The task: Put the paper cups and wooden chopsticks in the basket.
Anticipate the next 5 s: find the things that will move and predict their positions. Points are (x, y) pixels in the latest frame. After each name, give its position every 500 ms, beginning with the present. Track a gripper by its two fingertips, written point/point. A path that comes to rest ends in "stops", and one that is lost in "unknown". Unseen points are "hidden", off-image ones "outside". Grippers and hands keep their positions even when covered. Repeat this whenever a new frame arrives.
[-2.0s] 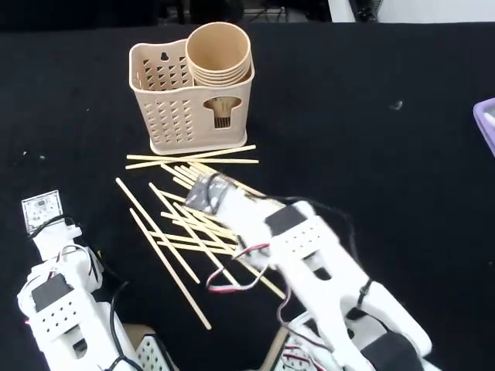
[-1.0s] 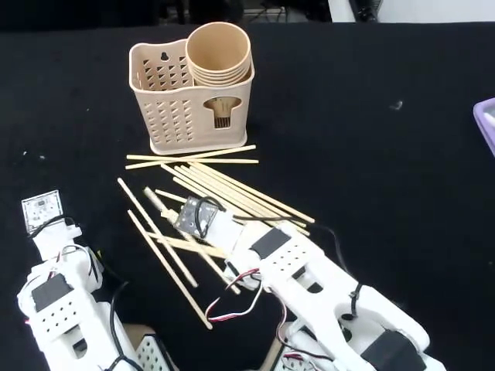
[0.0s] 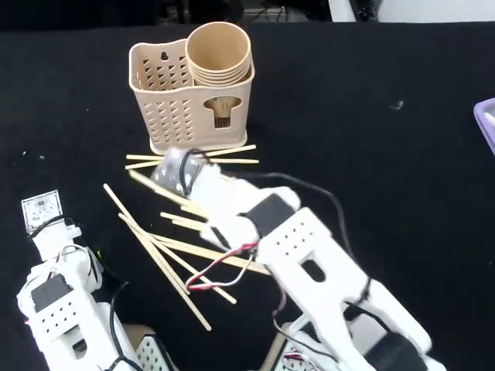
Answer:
wooden chopstick: (195, 209) (163, 135) (132, 60) (133, 43) (147, 46) (154, 75) stops
wooden chopstick: (210, 218) (175, 143) (139, 68) (138, 47) (148, 44) (164, 63) (182, 71) stops
wooden chopstick: (221, 213) (221, 213) (221, 213) (221, 213) (221, 213) (221, 213) (221, 213) (218, 209) (215, 202) (216, 194) (218, 190)
wooden chopstick: (248, 230) (248, 230) (248, 230) (248, 230) (248, 230) (248, 230) (248, 229) (242, 222) (235, 211) (248, 208) (265, 231)
wooden chopstick: (220, 201) (220, 201) (220, 201) (220, 201) (220, 201) (220, 201) (220, 201) (221, 206) (223, 213) stops
wooden chopstick: (234, 210) (234, 210) (234, 210) (234, 210) (234, 210) (234, 210) (234, 210) (235, 210) (240, 200) (244, 163) (221, 102)
wooden chopstick: (234, 202) (234, 202) (234, 202) (234, 202) (234, 202) (234, 202) (234, 202) (238, 203) (247, 202) (252, 171) (227, 109)
wooden chopstick: (241, 200) (241, 200) (241, 200) (241, 200) (241, 200) (241, 200) (241, 200) (245, 204) (255, 206) (276, 201) (303, 200)
wooden chopstick: (249, 201) (249, 201) (249, 201) (249, 201) (249, 201) (249, 201) (249, 201) (250, 202) (254, 202) (258, 204) (259, 206)
right gripper: (209, 219)/(214, 213) (165, 132)/(171, 127) (122, 46)/(127, 41) (121, 30)/(131, 22) (135, 34)/(151, 22) (169, 95)/(190, 79) (227, 200)/(248, 178) (242, 216)/(256, 201) (254, 207)/(260, 200) (267, 184)/(273, 178) (240, 124)/(248, 119)

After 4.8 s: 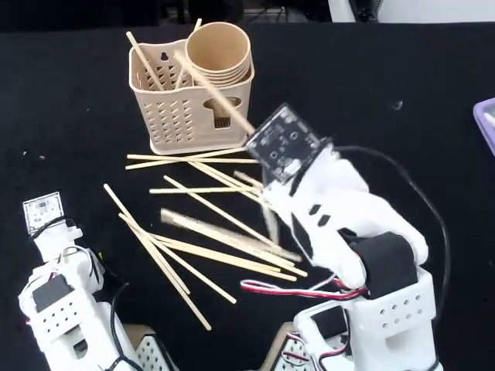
wooden chopstick: (227, 260) (227, 262) (227, 262) (227, 262) (227, 262) (227, 262) (227, 262) (219, 253) (211, 243) stops
wooden chopstick: (230, 235) (227, 237) (226, 238) (226, 238) (226, 238) (226, 238) (226, 238) (224, 241) stops
wooden chopstick: (240, 247) (239, 247) (238, 247) (238, 247) (238, 247) (238, 247) (238, 247) (241, 243) (242, 241) (238, 248) (233, 256)
wooden chopstick: (218, 189) (218, 191) (218, 192) (218, 192) (218, 192) (218, 192) (218, 192) (211, 183) (204, 173) (203, 162) (203, 162)
wooden chopstick: (267, 213) (263, 259) (261, 278) (261, 278) (261, 278) (261, 278) (261, 278) (268, 270) (276, 262) (285, 267) (272, 264)
wooden chopstick: (223, 213) (223, 213) (223, 213) (223, 213) (223, 213) (223, 213) (223, 213) (217, 214) (212, 216) stops
wooden chopstick: (246, 125) (182, 68) (142, 37) (139, 43) (152, 68) (155, 73) stops
wooden chopstick: (254, 133) (186, 73) (145, 42) (142, 47) (156, 68) (159, 73) stops
wooden chopstick: (298, 201) (312, 198) (317, 196) stops
wooden chopstick: (259, 206) (259, 208) (259, 209) (259, 209) (259, 209) (259, 209) (259, 212) (252, 216) (242, 213) (229, 182) (216, 212)
right gripper: (277, 158)/(283, 153) (185, 73)/(194, 67) (135, 32)/(144, 27) (131, 42)/(141, 35) (150, 57)/(168, 44) (228, 176)/(248, 158) (239, 233)/(259, 213) (244, 231)/(257, 218) (250, 219)/(256, 213) (251, 204)/(258, 198) (230, 226)/(237, 219)

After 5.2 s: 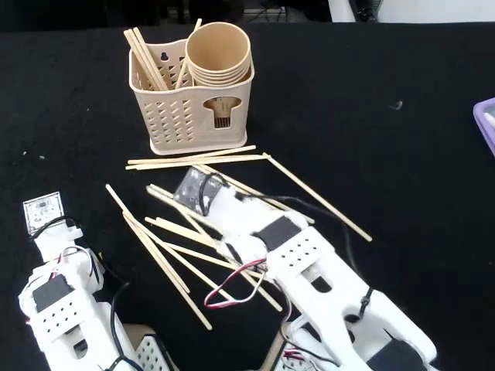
wooden chopstick: (217, 261) (217, 261) (228, 252) (230, 246) (230, 239) (234, 242) stops
wooden chopstick: (223, 244) (223, 245) (224, 253) stops
wooden chopstick: (230, 259) (229, 255) (230, 242) (233, 235) (242, 238) (246, 242) (248, 245) stops
wooden chopstick: (267, 263) (247, 261) (241, 247) (245, 241) (252, 243) (259, 243) (264, 242) (267, 242) (271, 242) stops
wooden chopstick: (210, 224) (226, 241) (224, 240) (236, 235) (239, 235) (235, 223) (235, 217) (242, 224) (249, 231) (254, 213) (268, 197)
right gripper: (221, 235)/(228, 228) (219, 250)/(237, 231) (227, 242)/(234, 234) (240, 242)/(249, 230) (246, 240)/(255, 230) (251, 233)/(258, 226) (256, 230)/(262, 224) (260, 234)/(266, 228) (264, 238)/(270, 231) (280, 235)/(285, 229) (277, 212)/(288, 199)

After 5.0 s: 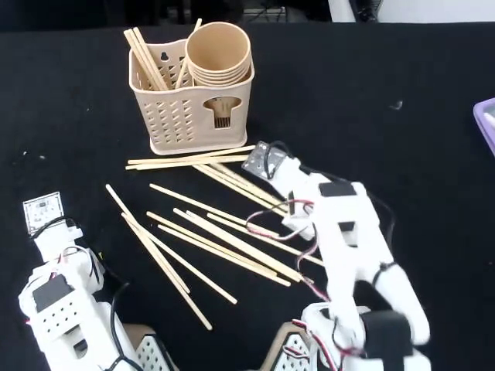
wooden chopstick: (268, 197) (262, 199) (253, 197) (226, 191) (200, 185) (160, 113) (140, 63) (140, 48) (148, 49) (158, 79) (155, 87)
wooden chopstick: (247, 194) (247, 194) (242, 195) (216, 188) (190, 182) (151, 107) (135, 57) (137, 46) (146, 47) (166, 81) (188, 104)
wooden chopstick: (253, 191) (253, 193) (252, 195) (238, 194) (223, 193) (219, 176) (217, 190) stops
right gripper: (277, 212)/(288, 199) (269, 213)/(283, 197) (267, 209)/(273, 203) (254, 212)/(260, 206) (241, 216)/(247, 209) (190, 146)/(199, 139) (143, 79)/(155, 72) (132, 49)/(145, 42) (144, 58)/(157, 50) (156, 70)/(172, 60) (210, 116)/(231, 102)

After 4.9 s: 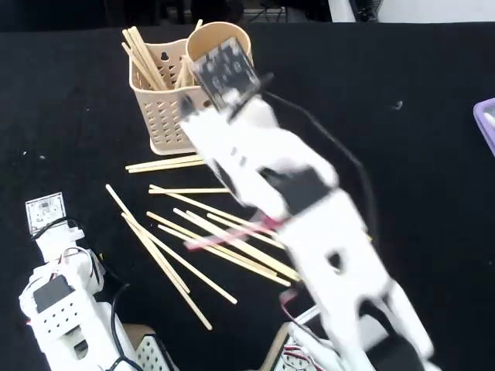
wooden chopstick: (179, 258) (179, 258) (179, 258) (179, 258) (179, 258) (178, 259) (172, 271) stops
wooden chopstick: (236, 244) (236, 244) (236, 244) (236, 244) (236, 244) (240, 254) (243, 240) (286, 217) (300, 199) (302, 185) (258, 243)
wooden chopstick: (211, 243) (211, 243) (211, 243) (211, 243) (211, 243) (204, 247) (213, 244) (250, 217) (254, 203) (251, 232) (249, 241)
wooden chopstick: (224, 255) (224, 255) (224, 255) (224, 255) (224, 255) (219, 254) (239, 246) (275, 227) (272, 243) (273, 244) (269, 247)
wooden chopstick: (249, 247) (249, 247) (249, 247) (249, 247) (249, 247) (248, 254) (255, 245) (291, 222) (300, 195) (300, 178) (261, 242)
wooden chopstick: (317, 196) (317, 196) (304, 207) (292, 217) (257, 247) (245, 256) (231, 231) (271, 206) (279, 180) (278, 161) (242, 230)
wooden chopstick: (217, 190) (217, 190) (217, 190) (217, 190) (217, 190) (217, 190) (218, 188) (220, 180) stops
right gripper: (185, 96)/(207, 81) (309, 196)/(329, 183) (301, 208)/(314, 198) (293, 220)/(299, 213) (247, 248)/(255, 237) (232, 256)/(239, 247) (250, 243)/(256, 237) (291, 221)/(296, 215) (303, 199)/(309, 192) (307, 184)/(312, 178) (260, 245)/(265, 239)

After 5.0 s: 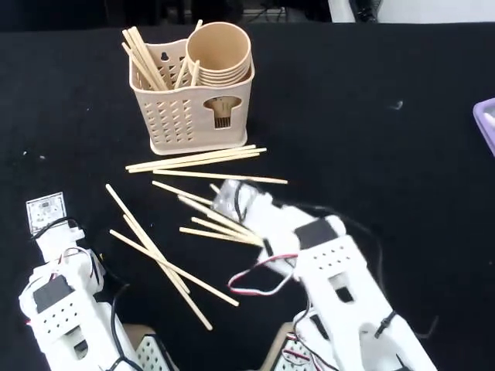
wooden chopstick: (258, 243) (252, 247) (245, 252) (241, 254) (241, 254) (241, 254) (241, 254) (241, 254) (241, 254) (239, 248) (235, 237)
wooden chopstick: (269, 247) (265, 252) (261, 257) stops
wooden chopstick: (261, 242) (259, 246) (256, 250) (255, 251) (204, 134) (168, 60) (153, 51) (154, 63) (159, 73) stops
wooden chopstick: (242, 230) (242, 236) (243, 242) (242, 244) (196, 126) (163, 53) (151, 46) (156, 60) (162, 71) stops
right gripper: (260, 245)/(265, 239) (258, 249)/(264, 243) (257, 253)/(262, 247) (256, 254)/(261, 248) (203, 141)/(212, 134) (165, 67)/(176, 59) (148, 52)/(162, 43) (160, 57)/(178, 45) (204, 169)/(222, 152) (230, 239)/(242, 221) (237, 237)/(246, 225)

